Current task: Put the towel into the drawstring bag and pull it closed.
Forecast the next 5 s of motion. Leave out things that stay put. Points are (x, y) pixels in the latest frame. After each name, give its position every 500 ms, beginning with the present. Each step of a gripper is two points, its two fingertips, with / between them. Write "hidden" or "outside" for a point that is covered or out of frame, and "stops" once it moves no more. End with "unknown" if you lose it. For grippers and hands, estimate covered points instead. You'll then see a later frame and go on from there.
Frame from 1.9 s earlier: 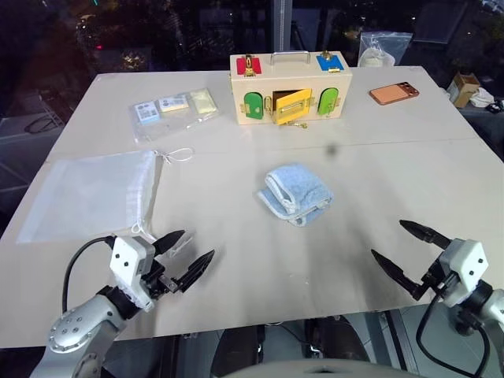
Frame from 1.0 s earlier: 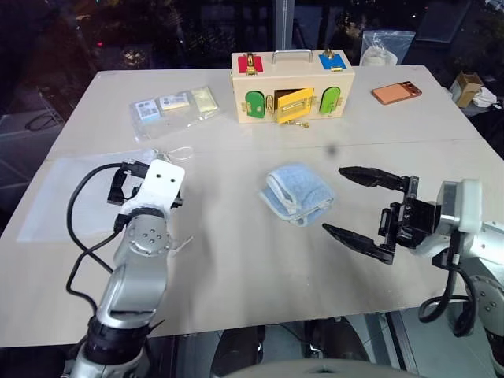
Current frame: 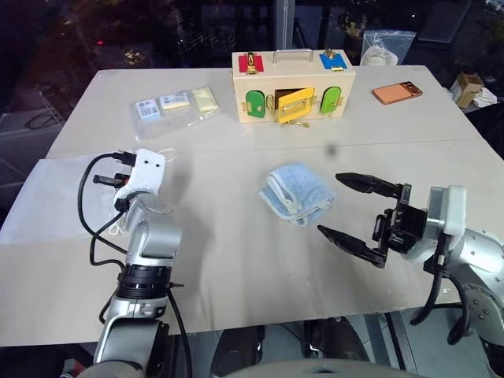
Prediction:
light blue towel: (297, 194) (297, 194) (297, 194) (295, 194) (289, 193) (283, 193) (268, 176) (255, 192) (258, 208) (263, 214) (259, 214)
white mesh drawstring bag: (76, 198) (81, 188) (81, 188) (102, 188) (144, 190) (187, 192) (200, 187) (210, 181) (203, 170) (218, 175) (235, 176)
left gripper: (130, 193)/(139, 196) (124, 186)/(142, 194) (129, 186)/(138, 190) (151, 189)/(155, 191) (193, 193)/(195, 195) (235, 196)/(235, 199) (248, 194)/(248, 197) (247, 189)/(247, 192) (235, 176)/(235, 179) (252, 192)/(252, 195) (255, 190)/(255, 193)
right gripper: (317, 226)/(335, 176) (317, 224)/(336, 176) (318, 217)/(340, 172) (315, 202)/(339, 167) (304, 198)/(321, 176) (294, 194)/(304, 186) (280, 179)/(291, 174) (260, 197)/(266, 190) (269, 213)/(278, 203) (278, 220)/(292, 205) (272, 219)/(279, 207)

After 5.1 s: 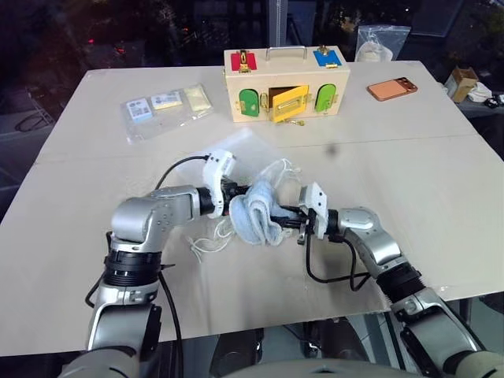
light blue towel: (258, 214) (254, 209) (259, 173) (268, 175) (258, 196) (254, 198) (255, 188) (250, 186) (251, 192) (243, 180) (251, 164)
white mesh drawstring bag: (239, 176) (233, 175) (217, 163) (216, 162) (230, 163) (233, 157) (230, 145) (229, 146) (227, 154) (214, 137) (217, 124)
left gripper: (255, 188)/(255, 191) (247, 183)/(247, 186) (237, 180)/(237, 183) (238, 179)/(237, 182) (246, 173)/(245, 175) (250, 169)/(249, 172) (252, 171)/(251, 173) (245, 172)/(244, 175) (248, 177)/(247, 180) (250, 183)/(250, 185) (262, 181)/(262, 184)
right gripper: (270, 218)/(276, 207) (268, 215)/(274, 206) (283, 176)/(291, 175) (278, 180)/(288, 176) (270, 200)/(279, 192) (264, 200)/(273, 193) (263, 185)/(269, 182) (255, 177)/(260, 175) (265, 202)/(277, 195) (245, 190)/(250, 187) (269, 173)/(276, 168)

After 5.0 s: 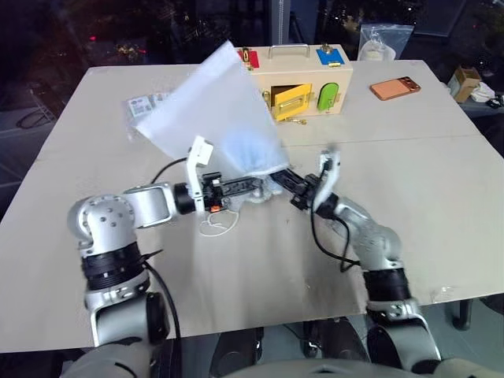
light blue towel: (251, 164) (290, 203) (265, 183) (265, 189) (263, 186) (263, 186) (263, 186) (260, 185) (259, 185) (258, 184) (255, 183)
white mesh drawstring bag: (217, 124) (277, 174) (248, 161) (254, 169) (255, 168) (255, 168) (255, 168) (252, 167) (250, 168) stops
left gripper: (262, 181)/(262, 184) (292, 192)/(291, 195) (285, 200)/(285, 202) (272, 174)/(271, 176) (271, 164)/(270, 166) (271, 163)/(270, 166) (271, 163)/(270, 166) (264, 166)/(263, 168) (255, 187)/(254, 190) (246, 209)/(246, 212) (237, 218)/(237, 221)
right gripper: (269, 173)/(276, 168) (302, 195)/(308, 194) (275, 197)/(280, 190) (292, 192)/(311, 173) (306, 192)/(326, 177) (310, 190)/(328, 178) (315, 189)/(330, 180) (320, 186)/(333, 180) (329, 177)/(340, 172) (338, 167)/(347, 164) (321, 168)/(335, 161)

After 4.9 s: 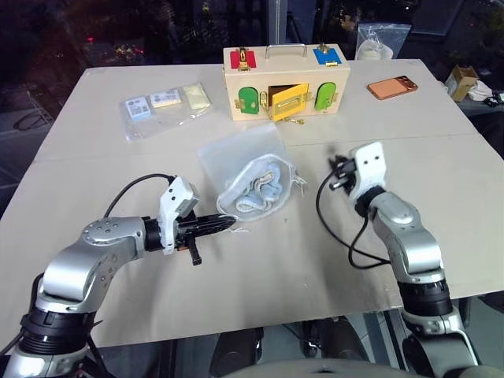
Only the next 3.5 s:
light blue towel: (255, 183) (254, 183) (252, 181) (255, 139) (263, 107) (297, 110) (299, 148) (300, 160)
white mesh drawstring bag: (247, 169) (245, 169) (245, 166) (251, 132) (263, 98) (297, 90) (304, 130) (306, 138)
left gripper: (237, 218)/(236, 220) (238, 219)/(238, 221) (235, 207)/(235, 209) (201, 136)/(203, 139) (149, 44)/(153, 47) (104, 62)/(108, 64) (168, 101)/(170, 104) (223, 159)/(225, 162)
right gripper: (329, 161)/(341, 156) (287, 196)/(312, 181) (315, 166)/(325, 161) (352, 88)/(356, 86) (403, 0)/(409, 0) outside (363, 113)/(367, 109) (340, 172)/(344, 169)

